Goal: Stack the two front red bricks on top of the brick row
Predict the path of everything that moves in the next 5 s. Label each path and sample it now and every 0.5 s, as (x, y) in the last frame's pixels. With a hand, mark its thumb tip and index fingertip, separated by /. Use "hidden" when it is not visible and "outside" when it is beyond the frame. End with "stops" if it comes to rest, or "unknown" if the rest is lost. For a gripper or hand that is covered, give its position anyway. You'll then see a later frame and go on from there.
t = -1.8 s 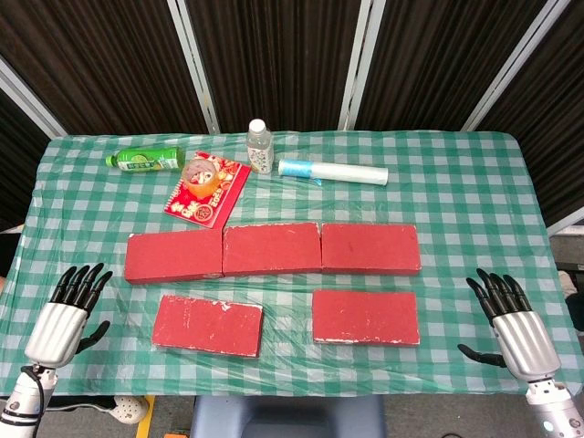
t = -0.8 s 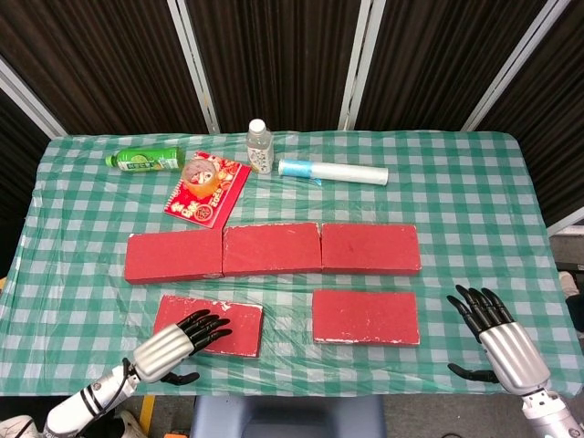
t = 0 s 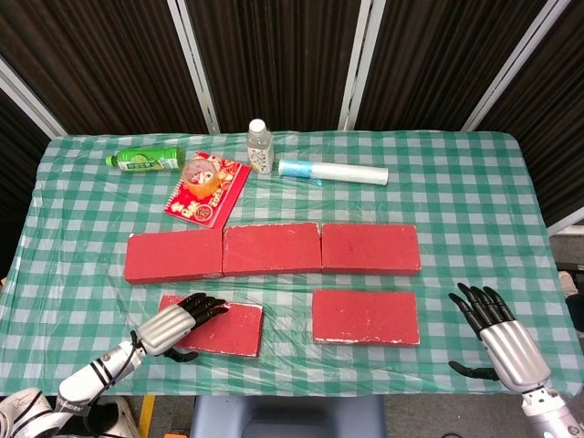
red brick: (208, 326) (208, 326) (208, 325) (207, 322) (214, 287) (216, 244) (223, 241) (224, 245) (222, 246) stops
left robot hand: (197, 354)/(228, 309) (194, 352)/(224, 307) (191, 350)/(221, 303) (191, 347)/(219, 297) (197, 315)/(221, 262) (203, 271)/(220, 218) (210, 267)/(227, 216) (212, 270)/(228, 219) stops
right robot hand: (449, 362)/(449, 294) (449, 362)/(449, 293) (449, 361)/(449, 293) (448, 361)/(448, 293) (449, 359)/(449, 292) (451, 353)/(453, 286) stops

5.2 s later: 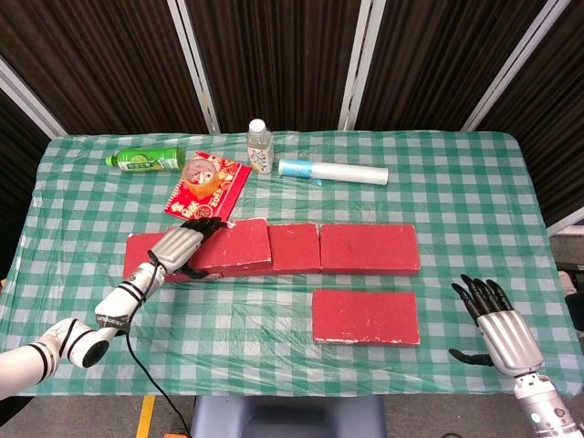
red brick: (365, 318) (365, 318) (365, 318) (365, 318) (365, 318) (364, 317) (361, 295) (347, 243) (343, 233) (333, 241) (331, 240)
left robot hand: (208, 273)/(227, 224) (201, 275)/(220, 225) (163, 300)/(178, 246) (137, 332)/(148, 278) (132, 339)/(144, 285) (132, 338)/(144, 285) (132, 338)/(144, 286) (129, 332)/(140, 281) (126, 327)/(135, 276) stops
right robot hand: (449, 350)/(452, 284) (443, 353)/(444, 286) (414, 354)/(410, 291) (382, 350)/(373, 290) (372, 349)/(362, 289) (370, 345)/(360, 289) (371, 325)/(360, 266) (359, 272)/(347, 214) (354, 258)/(341, 204) (344, 265)/(328, 214) (340, 263)/(325, 212)

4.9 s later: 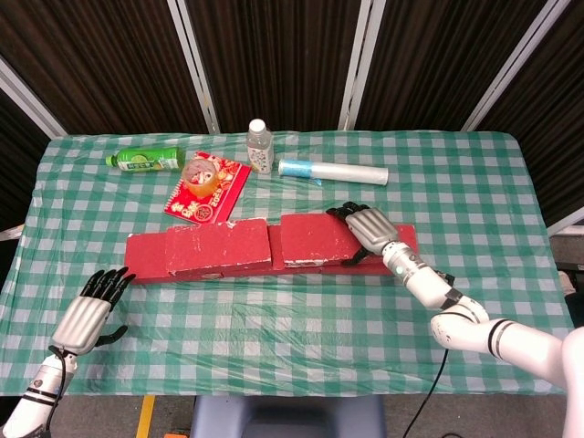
right robot hand: (341, 263)/(326, 212) (337, 264)/(322, 213) (336, 263)/(321, 213) (336, 264)/(321, 210) (335, 265)/(321, 211) (336, 266)/(322, 211) (336, 267)/(322, 213) (335, 267)/(321, 213) (358, 261)/(352, 203) (391, 264)/(392, 214) (390, 273)/(391, 229)

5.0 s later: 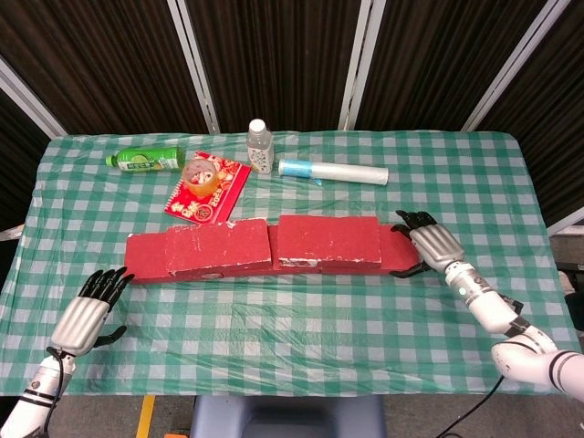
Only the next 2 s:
left robot hand: (125, 327)/(134, 275) (124, 326)/(132, 274) (123, 326)/(131, 274) (120, 324)/(127, 272) (111, 316)/(114, 265)
right robot hand: (390, 273)/(391, 229) (373, 276)/(374, 231) (366, 276)/(367, 232) (379, 280)/(380, 229) (405, 297)/(410, 235)

